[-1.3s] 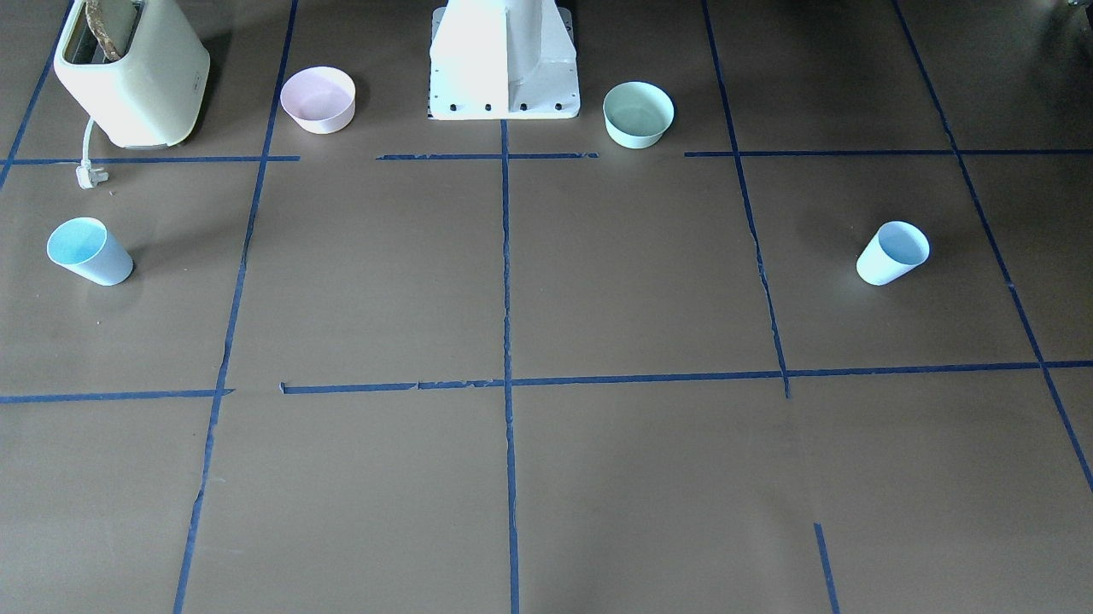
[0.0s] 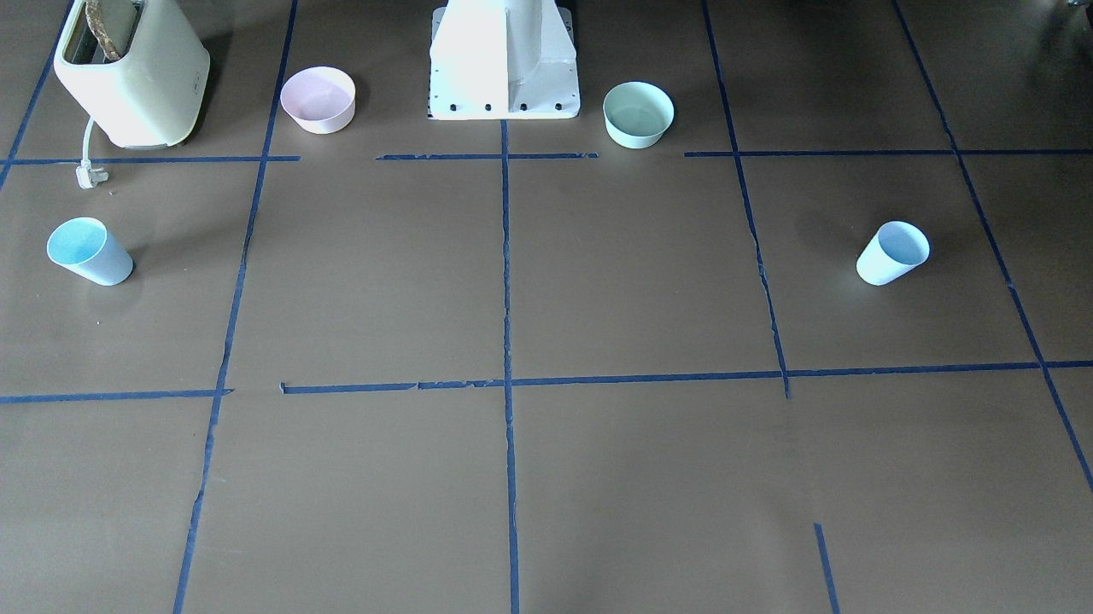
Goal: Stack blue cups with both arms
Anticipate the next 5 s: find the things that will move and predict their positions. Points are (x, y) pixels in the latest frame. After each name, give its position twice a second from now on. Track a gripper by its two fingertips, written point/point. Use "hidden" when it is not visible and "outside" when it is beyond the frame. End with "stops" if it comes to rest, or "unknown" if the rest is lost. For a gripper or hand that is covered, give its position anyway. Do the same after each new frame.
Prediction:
pale blue cup: (891, 252) (891, 252) (891, 252) (891, 252) (891, 252) (891, 252) (829, 254) (680, 257) (552, 259) (516, 259) (506, 257)
robot's left gripper: outside outside/(1066, 175) (1024, 220)/(968, 209) (986, 235)/(931, 231) (948, 243)/(896, 240) (932, 254)/(892, 252) (891, 256)/(888, 256) (693, 255)/(691, 255) (567, 258)/(565, 258) (537, 257)/(535, 257) (532, 256)/(530, 256)

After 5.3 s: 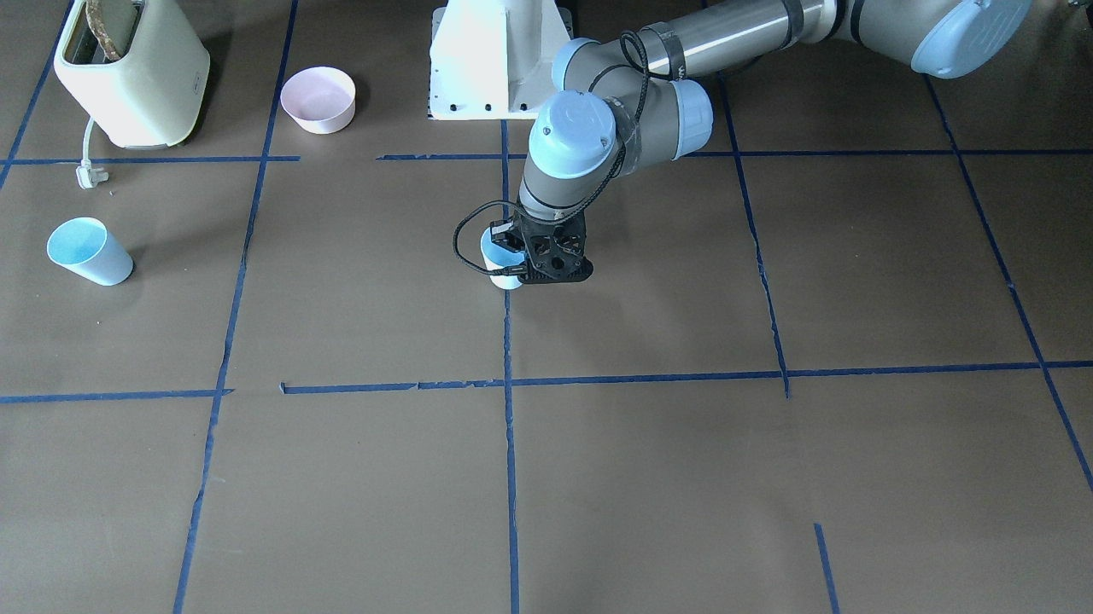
blue cup: (91, 251) (91, 251) (91, 251) (91, 251) (91, 251) (100, 247) (118, 240) (135, 234) (222, 223) (332, 212) (442, 200)
robot's left gripper: (530, 255)/(528, 255) (527, 260)/(525, 260) (535, 261)/(509, 261) (564, 260)/(504, 262) (605, 248)/(543, 249) (610, 248)/(548, 249) (630, 242)/(570, 242) (648, 235)/(588, 233) (678, 229)/(619, 228) (696, 233)/(637, 233) (703, 236)/(645, 238)
robot's right gripper: outside outside outside (25, 263)/outside (77, 250)/(18, 269) (86, 244)/(29, 261) (99, 247)/(56, 259) (105, 249)/(103, 249) (220, 246)/(217, 247) (371, 220)/(368, 221) (444, 207)/(442, 208)

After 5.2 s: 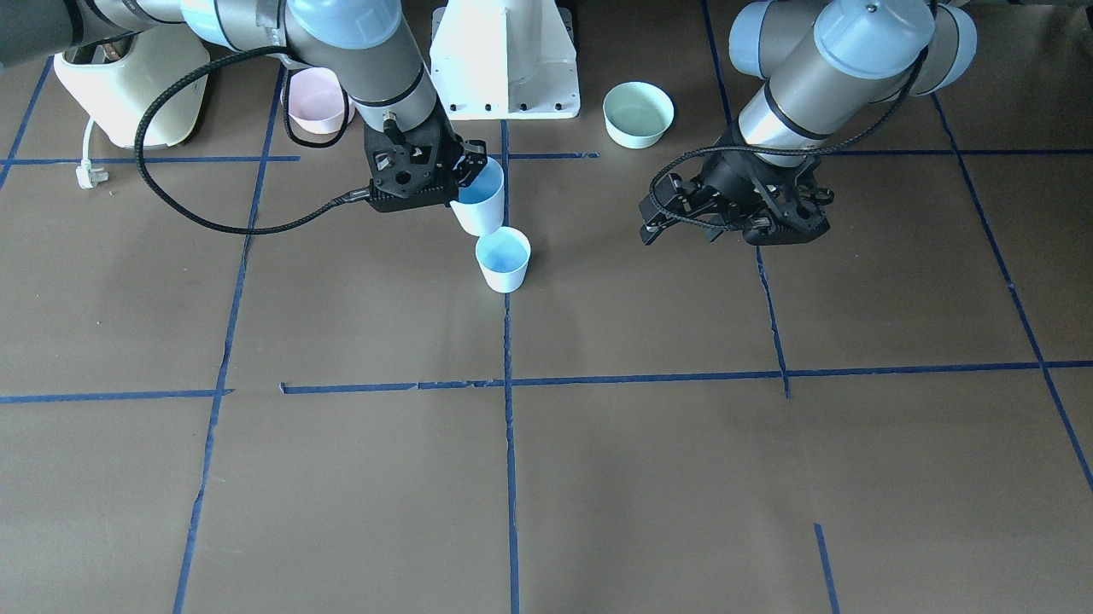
blue cup: (478, 196) (487, 207) (497, 217) (504, 229) (502, 249) stops
robot's left gripper: (703, 236)/(645, 239) (704, 237)/(646, 239) (703, 237)/(646, 240) (703, 237)/(645, 240) (703, 238)/(646, 241) (784, 252)/(725, 249) (1002, 270)/(936, 256) outside outside outside outside
robot's right gripper: (457, 210)/(455, 210) (483, 231)/(480, 232) (481, 238)/(479, 238) (484, 236)/(481, 236) (506, 233)/(465, 238) (405, 247)/(336, 255) (159, 276)/(82, 294) outside outside outside outside

